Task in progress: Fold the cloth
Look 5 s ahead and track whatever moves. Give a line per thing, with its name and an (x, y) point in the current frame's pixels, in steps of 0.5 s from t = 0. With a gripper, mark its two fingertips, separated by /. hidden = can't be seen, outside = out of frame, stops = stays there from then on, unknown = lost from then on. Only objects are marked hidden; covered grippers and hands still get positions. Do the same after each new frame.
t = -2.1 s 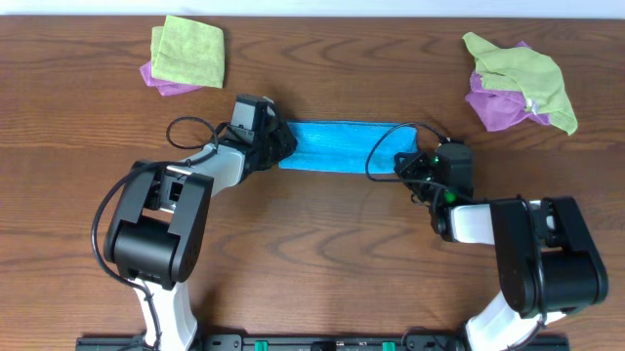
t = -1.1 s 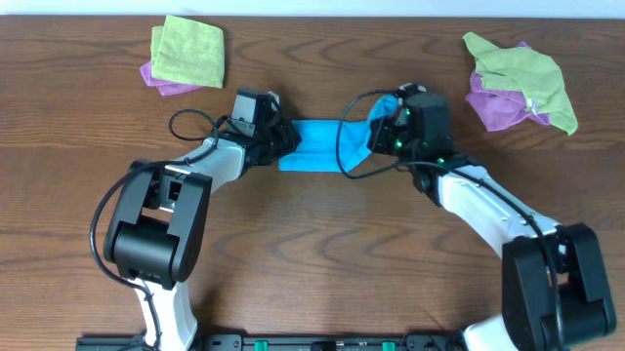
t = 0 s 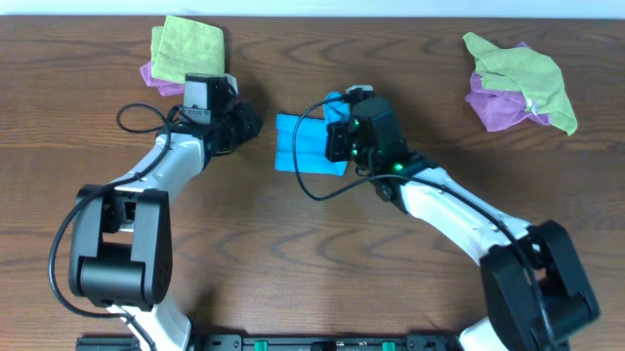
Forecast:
robot's left gripper: (260, 121)/(260, 121) (237, 124)/(237, 124) (219, 121)/(219, 120) (219, 121)/(219, 120) (218, 121)/(219, 120) (204, 114)/(206, 112) (207, 140)/(228, 121) (243, 152)/(271, 130) (257, 170)/(281, 146) (278, 161)/(296, 139) (297, 146)/(298, 146)
robot's right gripper: (328, 127)/(328, 127) (301, 125)/(301, 125) (291, 142)/(291, 142) (278, 151)/(291, 148) (255, 166)/(273, 160) (269, 148)/(297, 141) (329, 165)/(375, 150) (400, 248)/(448, 239) (422, 252)/(471, 248) stops

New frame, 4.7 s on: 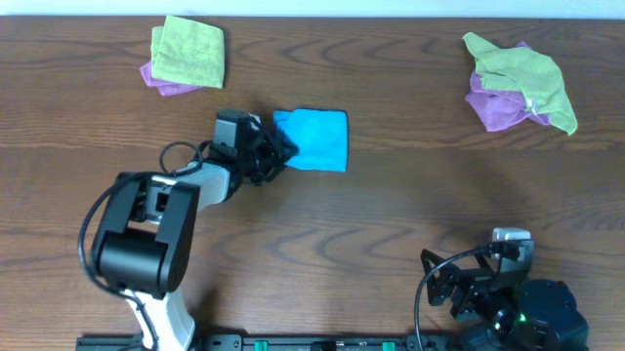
blue cloth: (313, 139) (316, 127) (260, 35) (227, 22) (203, 20) (193, 35) (184, 42) (181, 45) stops
robot's left gripper: (291, 159)/(297, 150) (298, 130)/(298, 130) (240, 17)/(240, 17) (202, 9)/(202, 8) (186, 16)/(186, 16) (172, 46)/(173, 45) (159, 63)/(164, 54) (138, 80)/(152, 61) (112, 77)/(139, 49) (124, 104)/(160, 80) (164, 83)/(208, 69)

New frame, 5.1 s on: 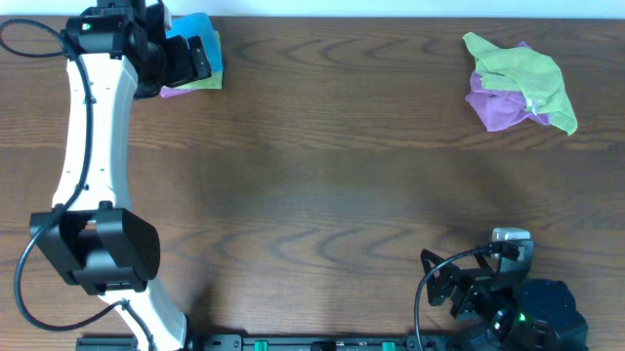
robot's left gripper: (165, 83)/(210, 69) (183, 99)/(228, 91) (179, 96)/(227, 93) (176, 148)/(224, 151) (167, 209)/(215, 212) (157, 228)/(206, 230) (160, 240)/(208, 242) stops
robot's right gripper: (423, 252)/(472, 248) (424, 252)/(472, 248) (424, 252)/(472, 248) (423, 252)/(472, 248) (423, 252)/(472, 249) (423, 252)/(472, 249) (423, 252)/(472, 249) (423, 252)/(472, 249) (423, 252)/(472, 249) (431, 251)/(481, 252) (442, 239)/(492, 245)

